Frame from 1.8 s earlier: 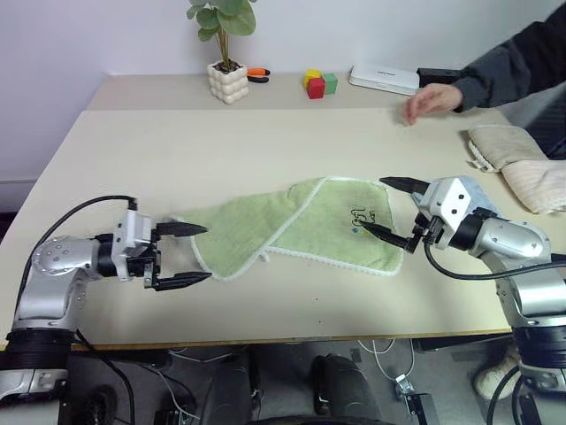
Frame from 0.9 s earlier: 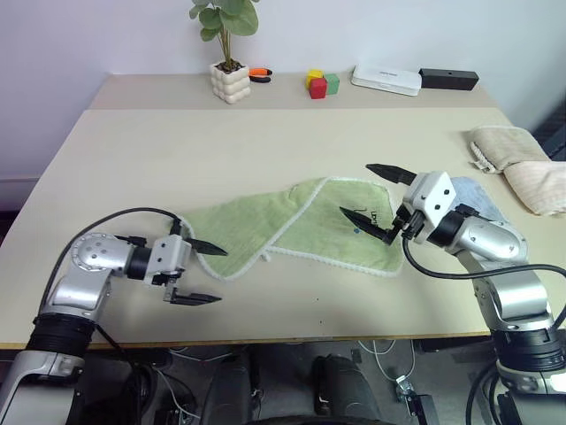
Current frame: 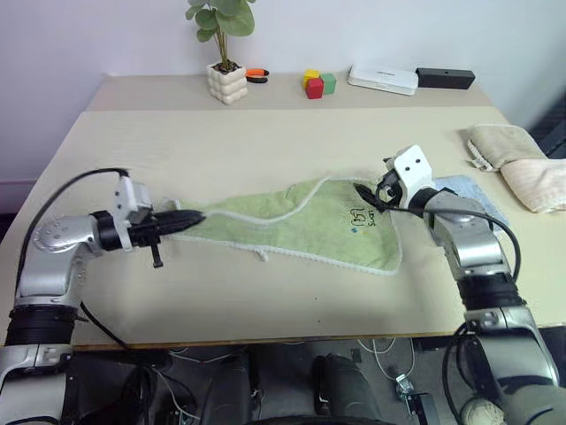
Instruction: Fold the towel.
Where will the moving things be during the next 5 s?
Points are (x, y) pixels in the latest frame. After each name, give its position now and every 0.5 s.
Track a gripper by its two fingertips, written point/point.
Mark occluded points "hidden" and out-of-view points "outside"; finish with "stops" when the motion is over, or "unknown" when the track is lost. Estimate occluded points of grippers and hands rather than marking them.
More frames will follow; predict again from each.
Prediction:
light green towel: (297, 222) (297, 222) (290, 218) (264, 127) (256, 127) (261, 203) (263, 215) (267, 211) (271, 208) stops
left gripper: (204, 214)/(204, 218) (207, 206)/(208, 210) (198, 183)/(200, 186) (142, 82)/(144, 87) (130, 106)/(132, 111) (142, 199)/(144, 204) (133, 220)/(134, 225) (145, 202)/(147, 205) (158, 183)/(160, 186) (158, 173)/(172, 184) (149, 171)/(177, 188)
right gripper: (383, 160)/(353, 183) (375, 177)/(362, 186) (371, 177)/(367, 180) (383, 90)/(381, 94) (378, 110)/(375, 115) (372, 206)/(369, 214) (385, 215)/(380, 221) (380, 200)/(375, 206) (374, 186)/(370, 190) (373, 177)/(361, 194) (373, 174)/(355, 204)

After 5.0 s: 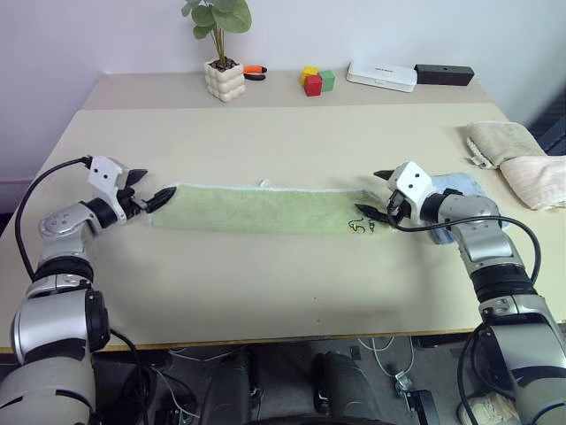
light green towel: (272, 211) (274, 211) (275, 211) (278, 211) (278, 211) (278, 211) (278, 211) (287, 210) (285, 209) (267, 209) (256, 209)
left gripper: (149, 171)/(177, 188) (179, 176)/(194, 186) (210, 182)/(211, 185) (188, 184)/(190, 188) (189, 175)/(206, 192) (195, 170)/(213, 194) (199, 168)/(215, 196) (196, 176)/(213, 202) (195, 180)/(211, 206) (195, 182)/(211, 209) (190, 185)/(209, 211)
right gripper: (373, 174)/(355, 204) (356, 184)/(345, 201) (340, 194)/(336, 198) (368, 193)/(364, 196) (389, 203)/(389, 209) (387, 212)/(389, 221) (379, 218)/(379, 227) (385, 215)/(384, 221) (373, 200)/(373, 204) (320, 205)/(318, 209) (291, 218)/(288, 222)

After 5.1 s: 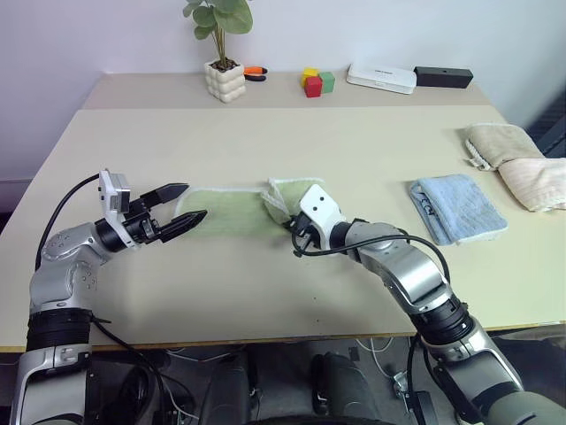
light green towel: (255, 209) (256, 210) (256, 210) (256, 210) (256, 210) (257, 211) (261, 210) (268, 209) (287, 200) (310, 202) (310, 206)
left gripper: (189, 185)/(208, 212) (190, 185)/(209, 211) (192, 186)/(211, 211) (193, 188)/(210, 214) (187, 202)/(195, 227) (180, 216)/(179, 240) (181, 218)/(180, 233) (196, 207)/(197, 213) (265, 186)/(264, 190) (353, 200)/(351, 204) (343, 220)/(365, 234)
right gripper: (287, 220)/(284, 224) (282, 201)/(261, 235) (290, 203)/(280, 217) (298, 201)/(292, 206) (308, 188)/(299, 208) (319, 175)/(305, 209) (323, 169)/(306, 207) (335, 170)/(316, 207) (362, 172)/(342, 208) (394, 170)/(369, 205) (405, 169)/(377, 203)

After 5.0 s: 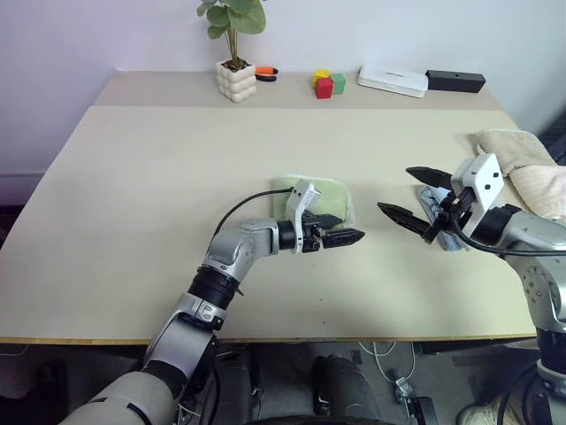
light green towel: (310, 206) (313, 208) (312, 208) (307, 209) (302, 209) (302, 209) (305, 208) (281, 205) (210, 197) (140, 188) (110, 189)
left gripper: (343, 220)/(365, 234) (328, 165)/(349, 179) (302, 167)/(302, 171) (294, 179)/(297, 181) (283, 185)/(298, 186) (262, 195)/(262, 202) (275, 206)/(263, 220) (268, 207)/(259, 216) (203, 204)/(199, 210) (138, 201)/(139, 205) (116, 197)/(118, 203)
right gripper: (405, 169)/(377, 203) (418, 115)/(383, 135) (339, 153)/(333, 156) (339, 178)/(330, 179) (341, 197)/(324, 197) (366, 164)/(336, 180) (375, 156)/(345, 184) (372, 161)/(348, 193) (370, 163)/(350, 198) (368, 166)/(353, 203) (360, 171)/(348, 207)

